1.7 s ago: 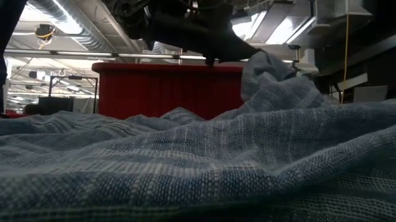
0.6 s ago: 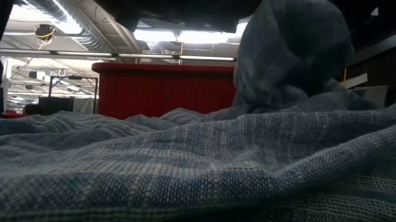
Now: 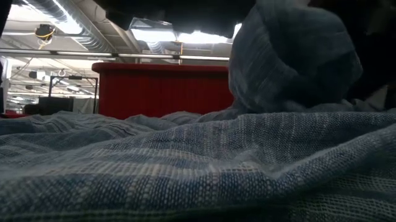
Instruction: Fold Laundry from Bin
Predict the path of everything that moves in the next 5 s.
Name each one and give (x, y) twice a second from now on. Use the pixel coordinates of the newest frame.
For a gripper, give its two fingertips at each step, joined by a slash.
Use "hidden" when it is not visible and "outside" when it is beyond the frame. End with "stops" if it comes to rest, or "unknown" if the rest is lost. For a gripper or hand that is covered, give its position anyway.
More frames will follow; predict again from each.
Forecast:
blue plaid shirt: (228, 143) (226, 145) (224, 146) (222, 148) (221, 150) (216, 154) (209, 160) (209, 160) (208, 161) stops
robot's left gripper: (257, 4)/(256, 4) (238, 24)/(236, 23) (238, 24)/(237, 23) (242, 29)/(241, 29) (250, 43)/(249, 43) (250, 34)/(249, 33) (197, 76)/(195, 76) (109, 145)/(108, 145) (74, 157)/(74, 157) (109, 102)/(109, 102) (160, 72)/(160, 72)
robot's right gripper: (344, 112)/(327, 115) (336, 69)/(317, 79) (287, 64)/(275, 73) (317, 61)/(297, 78) (315, 64)/(301, 76) (301, 85)/(301, 86) (332, 97)/(332, 97) (359, 98)/(359, 98) (394, 121)/(395, 121) outside (381, 106)/(383, 101)

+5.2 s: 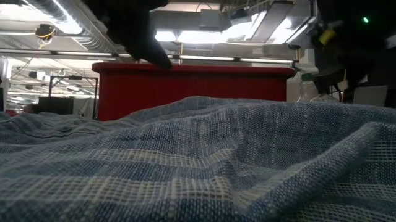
robot's left gripper: (172, 66)/(172, 66) (183, 81)/(183, 81) (169, 155)/(169, 155) (171, 134)/(171, 134) (87, 81)/(87, 81) outside outside outside outside outside outside
robot's right gripper: (349, 85)/(351, 82) (306, 102)/(305, 102) (318, 151)/(319, 149) (302, 141)/(305, 139) (301, 123)/(303, 121) (295, 113)/(296, 111) (353, 116)/(346, 116) outside outside outside outside

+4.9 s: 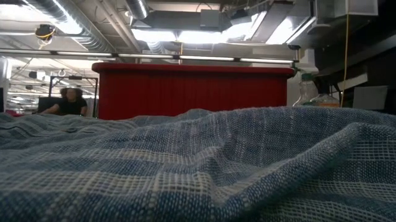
blue plaid shirt: (200, 165) (200, 165) (200, 165) (202, 165) (200, 164) (200, 162) (199, 162) (198, 158) (197, 155) stops

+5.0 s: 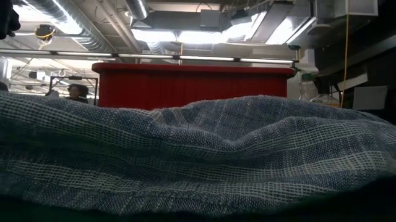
blue plaid shirt: (196, 154) (197, 155) (198, 157) (198, 157) (198, 157) (198, 157) (202, 161) (200, 121) (200, 107) (201, 122) (200, 130)
robot's left gripper: outside outside outside outside outside outside outside outside (1, 59)/(1, 59) (30, 101)/(30, 101) (33, 104)/(33, 104)
robot's right gripper: outside outside outside outside outside outside outside outside outside (375, 96)/(374, 95) (364, 95)/(363, 94)

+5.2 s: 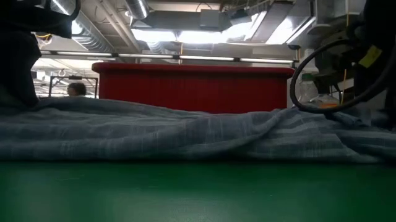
blue plaid shirt: (198, 133) (197, 133) (203, 136) (203, 137) (203, 138) stops
robot's left gripper: (32, 104)/(32, 105) (35, 99)/(35, 101) (59, 77)/(59, 77) (41, 129)/(39, 130) outside outside outside (53, 111)/(51, 111) (87, 114)/(87, 114) (122, 106)/(122, 106) (120, 86)/(119, 85)
robot's right gripper: (367, 97)/(362, 92) (388, 93)/(379, 89) outside outside outside outside outside outside outside outside (320, 70)/(314, 71)

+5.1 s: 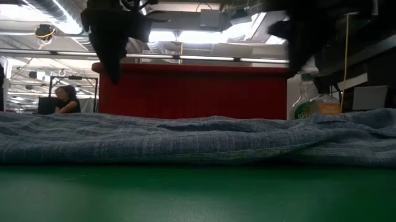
blue plaid shirt: (202, 140) (202, 140) (202, 140) (202, 140) (202, 138) (203, 136) (205, 133) (207, 130) (207, 130) (201, 131) (199, 131)
robot's left gripper: (115, 84)/(114, 83) (101, 91)/(99, 90) (99, 105)/(97, 104) (88, 117)/(87, 117) (97, 117)/(96, 117) (108, 118)/(107, 118) (120, 117)/(121, 116) (134, 113)/(135, 113) (94, 121)/(93, 120) (37, 149)/(35, 149) (62, 118)/(60, 116)
robot's right gripper: (287, 69)/(284, 70) (218, 68)/(217, 70) (208, 119)/(209, 118) (210, 134)/(211, 132) (213, 133)/(213, 133) (212, 79)/(212, 79) (235, 54)/(235, 54) (265, 38)/(265, 38) (285, 42)/(285, 42) (291, 53)/(291, 53) (294, 53)/(294, 53)

